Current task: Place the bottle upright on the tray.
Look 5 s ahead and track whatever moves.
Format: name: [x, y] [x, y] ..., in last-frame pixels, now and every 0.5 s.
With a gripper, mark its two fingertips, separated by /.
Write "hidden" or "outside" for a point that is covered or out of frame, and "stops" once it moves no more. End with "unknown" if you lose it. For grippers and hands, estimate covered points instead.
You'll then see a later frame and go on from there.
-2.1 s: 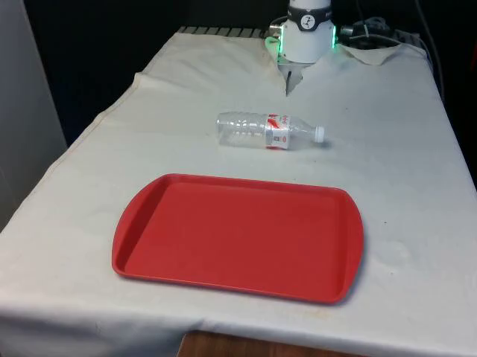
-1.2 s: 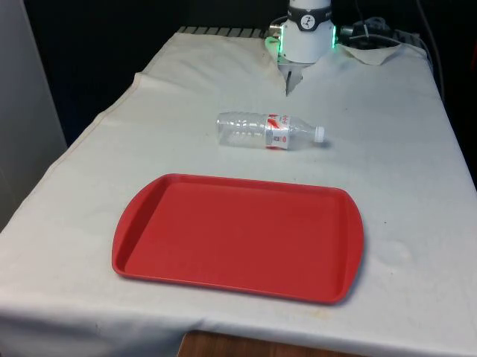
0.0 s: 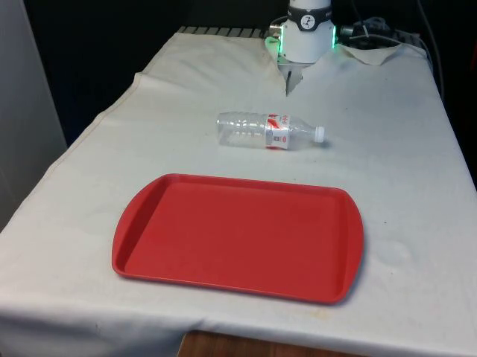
black robot gripper: outside outside [287, 29]/[338, 33] [286, 39]/[338, 39] [286, 45]/[337, 43] [286, 48]/[337, 44] [287, 50]/[337, 46] [288, 52]/[336, 47] [288, 54]/[336, 47] stops

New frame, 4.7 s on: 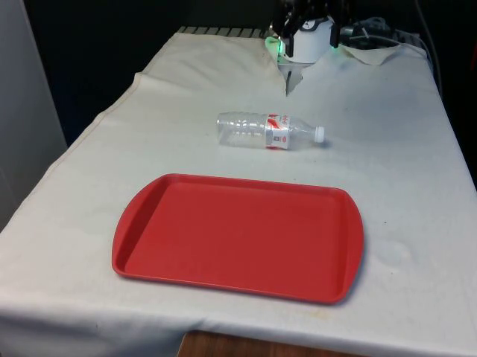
black robot gripper: [289, 56]/[335, 47] [290, 57]/[333, 47] [291, 58]/[332, 47] [292, 60]/[331, 48] [293, 62]/[330, 50] [294, 65]/[328, 52] [295, 68]/[326, 53] [296, 71]/[324, 55] [297, 73]/[321, 56] [298, 74]/[317, 57] [297, 78]/[312, 60]

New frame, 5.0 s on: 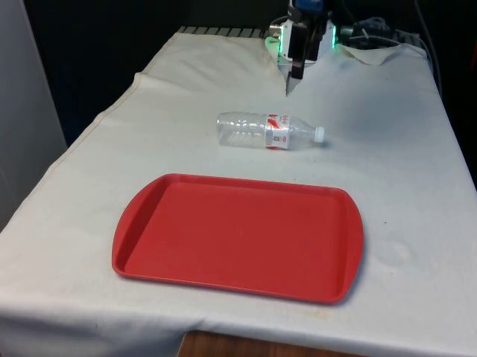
black robot gripper: [297, 78]/[312, 60] [292, 81]/[305, 62] [287, 83]/[297, 65] [285, 86]/[294, 67] [283, 89]/[291, 69] [280, 91]/[288, 71] [280, 91]/[288, 71] [277, 94]/[284, 74] [274, 99]/[280, 79] [272, 105]/[278, 85] [273, 116]/[278, 95]

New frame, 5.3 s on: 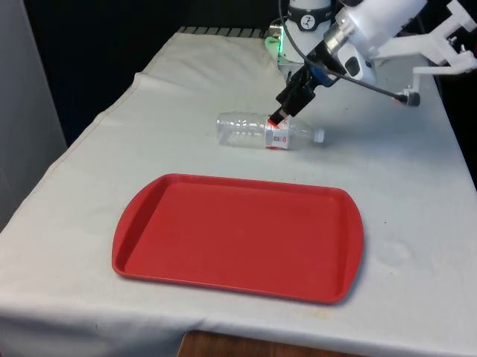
clear plastic bottle with red label: [268, 131] [268, 131] [268, 131] [268, 131] [267, 131] [267, 131] [266, 128] [266, 122] [265, 114] [264, 107] [263, 99]
black robot gripper: [273, 122]/[279, 101] [275, 130]/[281, 108] [276, 135]/[282, 114] [276, 140]/[282, 118] [275, 142]/[282, 121] [274, 141]/[280, 124] [274, 135]/[278, 127] [274, 129]/[277, 123] [273, 121]/[276, 115] [272, 113]/[275, 107] [271, 105]/[274, 99]

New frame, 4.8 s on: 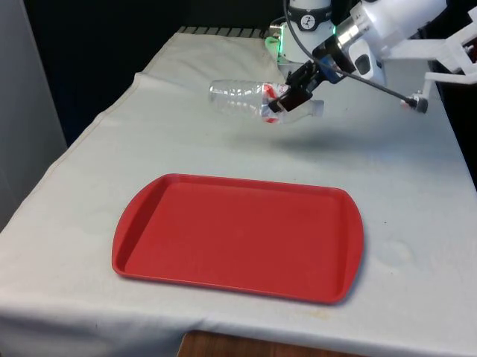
clear plastic bottle with red label: [263, 101] [263, 95] [264, 90] [268, 89] [270, 82] [272, 71] [276, 61] [281, 52] [289, 52] [298, 63] [307, 73]
black robot gripper: [271, 108]/[274, 102] [272, 101]/[275, 96] [273, 96]/[276, 90] [277, 94]/[280, 88] [279, 87]/[282, 81] [281, 76]/[284, 70] [285, 65]/[287, 59] [289, 55]/[291, 50] [296, 54]/[298, 49] [305, 63]/[306, 58] [314, 71]/[314, 67]

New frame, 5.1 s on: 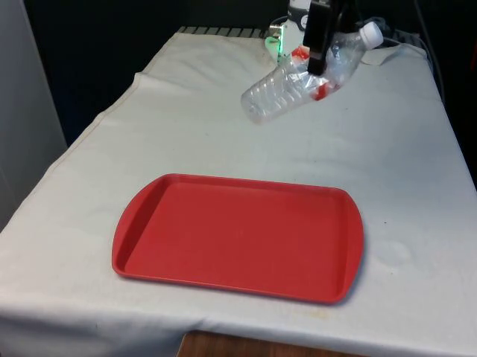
clear plastic bottle with red label: [309, 74] [317, 83] [323, 88] [335, 92] [348, 95] [359, 99] [360, 104] [344, 111] [323, 120] [316, 133] [314, 137]
black robot gripper: [315, 73]/[315, 68] [323, 80]/[323, 75] [327, 85]/[327, 80] [339, 88]/[338, 83] [352, 90]/[351, 85] [364, 94]/[362, 89] [366, 99]/[364, 94] [350, 107]/[349, 102] [330, 117]/[329, 111] [323, 130]/[322, 124] [319, 134]/[319, 128]

